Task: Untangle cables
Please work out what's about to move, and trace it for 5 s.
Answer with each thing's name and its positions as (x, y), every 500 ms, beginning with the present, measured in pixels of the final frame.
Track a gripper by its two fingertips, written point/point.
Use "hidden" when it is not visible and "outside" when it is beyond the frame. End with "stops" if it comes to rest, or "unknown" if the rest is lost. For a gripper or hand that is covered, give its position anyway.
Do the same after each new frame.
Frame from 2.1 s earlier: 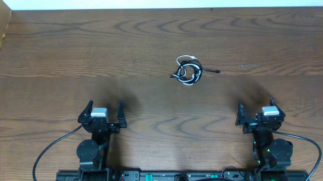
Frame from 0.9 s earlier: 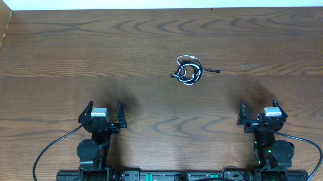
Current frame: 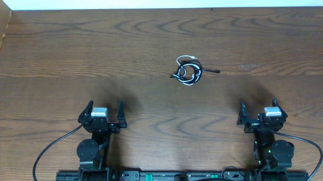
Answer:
robot's left gripper: (94, 101)/(121, 103) (94, 101)/(121, 103) (94, 101)/(121, 103) (96, 99)/(124, 103) (104, 87)/(130, 94) (120, 77)/(142, 83) (120, 74)/(142, 81) (117, 75)/(139, 78) (134, 69)/(158, 70) (166, 76)/(181, 72) (177, 79)/(178, 78)
robot's right gripper: (242, 102)/(271, 100) (241, 102)/(270, 100) (241, 102)/(270, 100) (241, 102)/(270, 100) (241, 102)/(270, 100) (240, 102)/(269, 100) (230, 106)/(256, 101) (232, 84)/(260, 76) (226, 71)/(251, 64) (226, 73)/(241, 71) (227, 74)/(242, 73)

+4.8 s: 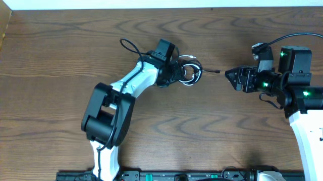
black cable: (191, 71) (198, 73) (197, 84) (191, 92) (187, 93) (189, 87) (196, 78) (198, 78) (199, 70) (199, 61) (188, 68)
white cable: (187, 71) (194, 71) (192, 82) (188, 89) (184, 91) (187, 85) (194, 75) (197, 76) (198, 63) (199, 61) (187, 64)
robot's left gripper: (172, 81)/(183, 76) (184, 74)/(185, 73) (184, 79)/(185, 79) (180, 87)/(181, 87) (176, 86)/(177, 86) (175, 82)/(176, 82) (188, 70)/(189, 70) (196, 77)/(197, 77) (202, 63)/(203, 62) (196, 53)/(196, 53) (184, 58)/(185, 57)
robot's right gripper: (226, 73)/(241, 72) (227, 73)/(241, 73) (209, 68)/(222, 71) (194, 71)/(207, 77) (186, 74)/(193, 79) (202, 70)/(202, 70) (198, 81)/(198, 81) (203, 77)/(203, 77) (197, 68)/(199, 68) (209, 60)/(222, 65) (199, 71)/(211, 67)

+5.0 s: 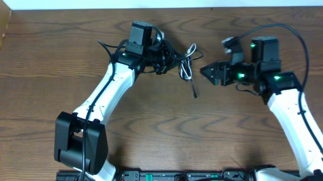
black cable: (188, 68) (190, 73) (190, 73) (187, 70) (187, 70) (190, 74) (172, 72) (186, 69) (185, 69) (183, 68) (187, 66)
white cable: (187, 64) (188, 68) (187, 69) (185, 67) (186, 69) (189, 73) (171, 66) (190, 64) (189, 64) (187, 61) (189, 60)
robot's left gripper: (184, 58)/(185, 57) (182, 64)/(182, 64) (181, 64)/(182, 63) (172, 59)/(173, 58) (171, 59)/(172, 59) (168, 59)/(169, 59) (171, 54)/(172, 54) (192, 56)/(193, 56) (193, 56)/(194, 56) (195, 53)/(196, 53) (196, 47)/(197, 46)
robot's right gripper: (199, 71)/(211, 67) (177, 75)/(187, 69) (180, 74)/(180, 74) (199, 75)/(199, 75) (200, 76)/(200, 76) (212, 82)/(212, 82) (217, 95)/(231, 88) (217, 74)/(231, 77) (206, 62)/(216, 67) (187, 54)/(193, 59) (182, 56)/(187, 59)

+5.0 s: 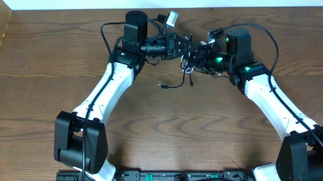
black cable: (187, 66) (187, 68) (177, 71) (180, 69) (185, 68) (190, 68) (172, 81) (170, 93) (175, 93) (169, 92) (169, 92)
white cable: (189, 60) (189, 63) (180, 68) (183, 66) (187, 64) (191, 62) (173, 78) (171, 91) (175, 90) (170, 90) (170, 90)
robot's left gripper: (196, 47)/(197, 46) (178, 63)/(178, 62) (160, 72)/(160, 72) (178, 57)/(179, 57) (184, 56)/(185, 56) (184, 56)/(184, 56) (155, 74)/(156, 73) (173, 75)/(174, 75) (161, 85)/(173, 88) (156, 83)/(169, 85) (156, 81)/(166, 87)
robot's right gripper: (182, 56)/(187, 59) (214, 60)/(214, 60) (245, 60)/(245, 61) (211, 65)/(219, 70) (182, 61)/(191, 68) (177, 62)/(177, 62) (226, 55)/(226, 55) (216, 66)/(219, 70) (220, 70)/(228, 77) (222, 72)/(232, 79) (222, 72)/(232, 79)

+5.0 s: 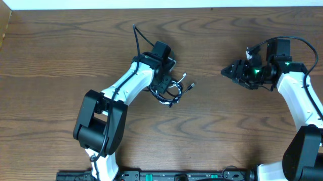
black cable: (169, 92) (168, 92) (177, 80) (187, 76) (196, 83) (198, 84) (196, 79) (187, 74) (184, 74) (187, 74) (181, 75)
white cable: (170, 90) (170, 90) (180, 78) (189, 72) (196, 81) (198, 82) (197, 78) (188, 73) (184, 72) (187, 72) (180, 73)
robot's left gripper: (156, 81)/(166, 87) (162, 89)/(162, 90) (177, 70)/(178, 70) (191, 73)/(191, 73) (189, 78)/(190, 79) (193, 84)/(194, 85) (201, 72)/(202, 72) (199, 65)/(200, 65) (191, 64)/(192, 64) stops
robot's right gripper: (222, 72)/(232, 79) (222, 72)/(231, 79) (195, 66)/(199, 69) (192, 76)/(197, 78) (205, 82)/(207, 83) (219, 77)/(230, 82) (203, 71)/(212, 77) (187, 64)/(193, 70) (209, 66)/(213, 72) (189, 62)/(192, 66) (178, 63)/(181, 66)

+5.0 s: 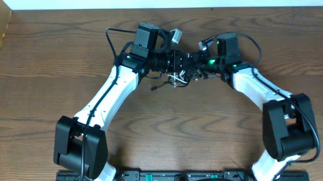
black cable: (181, 75) (188, 79) (192, 88) (186, 97) (183, 97) (179, 86) (175, 78) (156, 75) (137, 72) (168, 78) (173, 81)
white cable: (180, 73) (188, 77) (191, 85) (186, 95) (184, 94) (182, 81) (179, 70) (161, 68) (145, 67) (169, 70) (175, 72)
robot's left gripper: (192, 63)/(193, 63) (189, 68)/(190, 68) (174, 80)/(175, 80) (177, 92)/(178, 93) (177, 94)/(178, 94) (187, 72)/(187, 73) (191, 67)/(192, 67) (175, 47)/(176, 47) (154, 38)/(155, 38) (166, 47)/(167, 47) (176, 49)/(177, 49)
robot's right gripper: (178, 63)/(181, 66) (192, 71)/(192, 71) (215, 74)/(215, 74) (235, 70)/(235, 70) (219, 77)/(226, 80) (190, 77)/(196, 79) (173, 64)/(177, 67) (186, 71)/(191, 75) (201, 78)/(207, 82) (192, 67)/(199, 70) (172, 73)/(178, 77)

